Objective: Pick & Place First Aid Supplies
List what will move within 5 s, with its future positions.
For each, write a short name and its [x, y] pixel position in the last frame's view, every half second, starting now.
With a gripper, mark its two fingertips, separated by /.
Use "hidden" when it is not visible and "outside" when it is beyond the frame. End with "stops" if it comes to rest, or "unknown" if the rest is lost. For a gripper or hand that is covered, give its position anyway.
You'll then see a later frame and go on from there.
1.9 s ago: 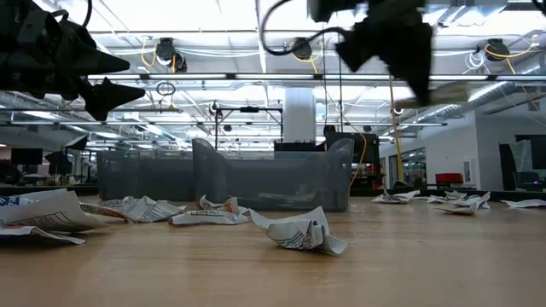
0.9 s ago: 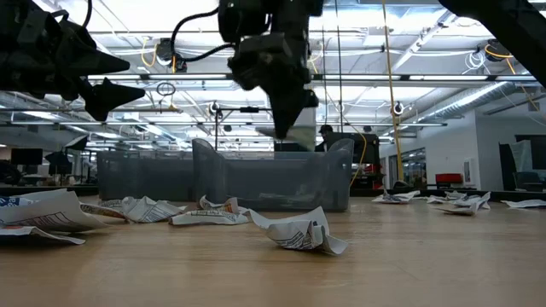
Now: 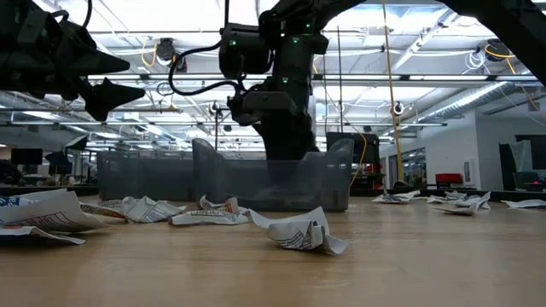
robot's right gripper: [278, 184]/[285, 184] [271, 123]/[285, 132] [303, 110]/[319, 121] [468, 99]/[465, 113] outside outside outside outside outside outside outside

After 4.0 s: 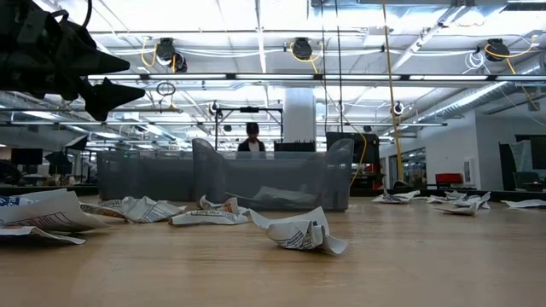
white paper packet: hidden hidden [505, 94] [434, 107] [314, 128] [254, 164] [266, 188] [272, 195] stops
robot's right gripper: outside outside outside [407, 95]/[407, 95] [301, 114]/[301, 114] [277, 159]/[277, 159] [278, 178]/[279, 178] [274, 177]/[285, 177] [274, 134]/[289, 140] [335, 117]/[360, 126] [450, 116]/[475, 121]

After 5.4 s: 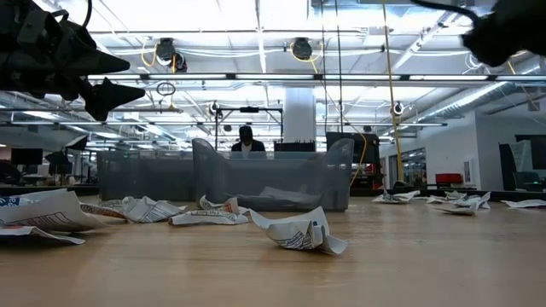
white and yellow paper packet: hidden hidden hidden hidden hidden hidden [505, 64] [415, 79] [315, 110] [295, 149] [289, 181]
robot's right gripper: outside outside outside outside outside outside outside [386, 89]/[386, 89] [305, 108]/[305, 108] [284, 156]/[284, 156] [285, 171]/[289, 171]

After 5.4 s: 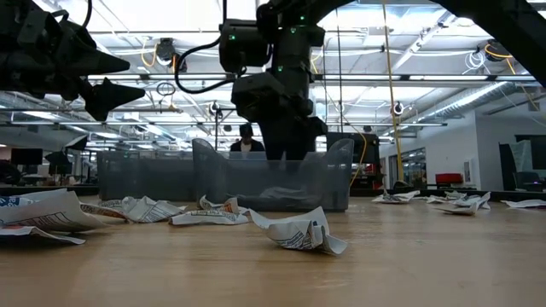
robot's right gripper: [278, 169]/[294, 173] [295, 102]/[322, 115] [466, 83]/[477, 99] outside outside outside outside outside outside outside [463, 95]/[463, 95]

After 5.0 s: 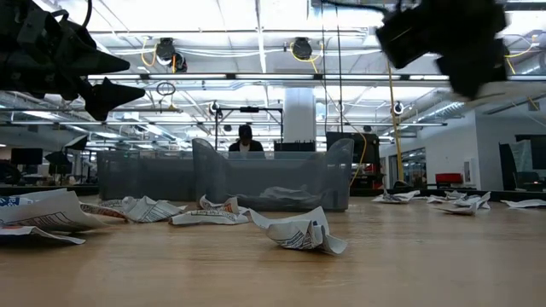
white paper packet: [497, 94] [426, 115] [370, 131] [336, 140] [301, 148] [288, 176] [283, 188] stops
robot's right gripper: [463, 95]/[463, 95] [384, 121]/[384, 121] [338, 123]/[338, 123] [285, 110]/[285, 110] [291, 147]/[291, 147] [276, 152]/[283, 156] [273, 147]/[293, 158] [283, 116]/[304, 128] [306, 124]/[324, 129] [348, 138]/[364, 139] [370, 142]/[387, 142]

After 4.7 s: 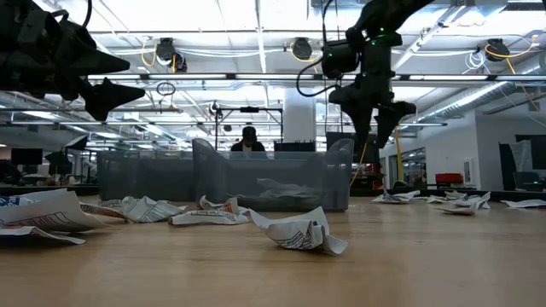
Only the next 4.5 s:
crumpled white paper packet: [402, 195] [402, 195] [402, 195] [400, 193] [392, 179] [382, 153] [371, 126] [342, 137] [312, 149] [311, 177]
robot's right gripper: [361, 141]/[377, 142] [373, 147]/[389, 147] [384, 177]/[401, 175] [389, 194]/[401, 192] [396, 172]/[397, 172] [410, 128]/[410, 128] [371, 126]/[371, 126] [311, 117]/[311, 118] [310, 147]/[310, 147] [309, 182]/[309, 182]

